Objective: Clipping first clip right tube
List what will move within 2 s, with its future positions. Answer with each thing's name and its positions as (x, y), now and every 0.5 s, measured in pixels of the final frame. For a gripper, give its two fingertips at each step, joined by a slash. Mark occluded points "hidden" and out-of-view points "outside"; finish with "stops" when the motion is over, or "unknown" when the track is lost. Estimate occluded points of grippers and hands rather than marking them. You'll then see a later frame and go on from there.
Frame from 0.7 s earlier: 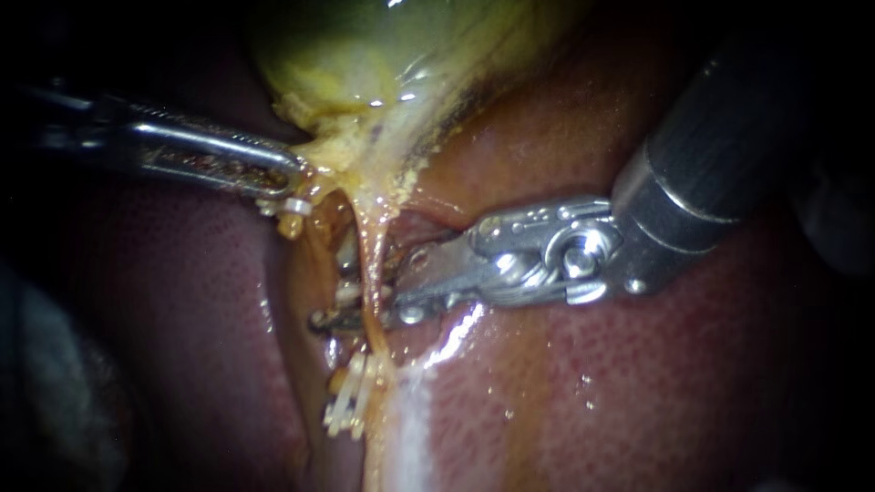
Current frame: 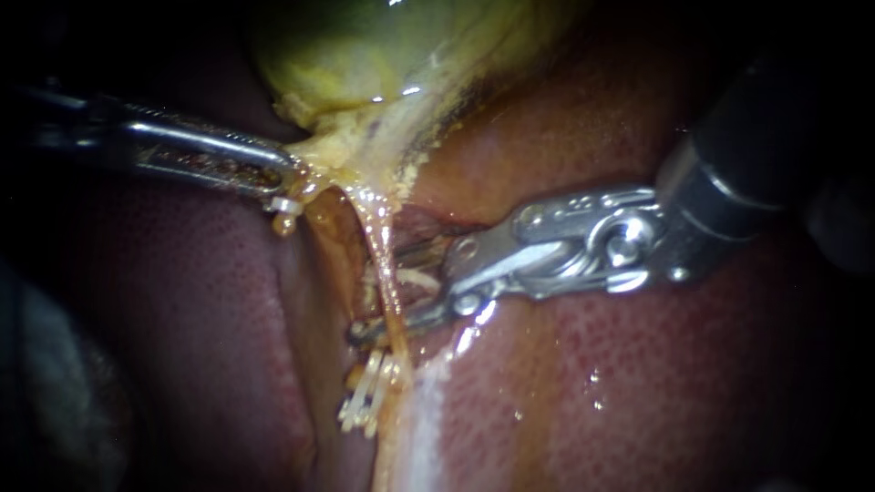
white surgical clip: (401, 291) (430, 289) (437, 293) (389, 329) (367, 366)
right gripper: (366, 277)/(350, 333) (391, 268)/(381, 334) (395, 268)/(389, 340) (347, 303)/(339, 376) (321, 339)/(315, 416)

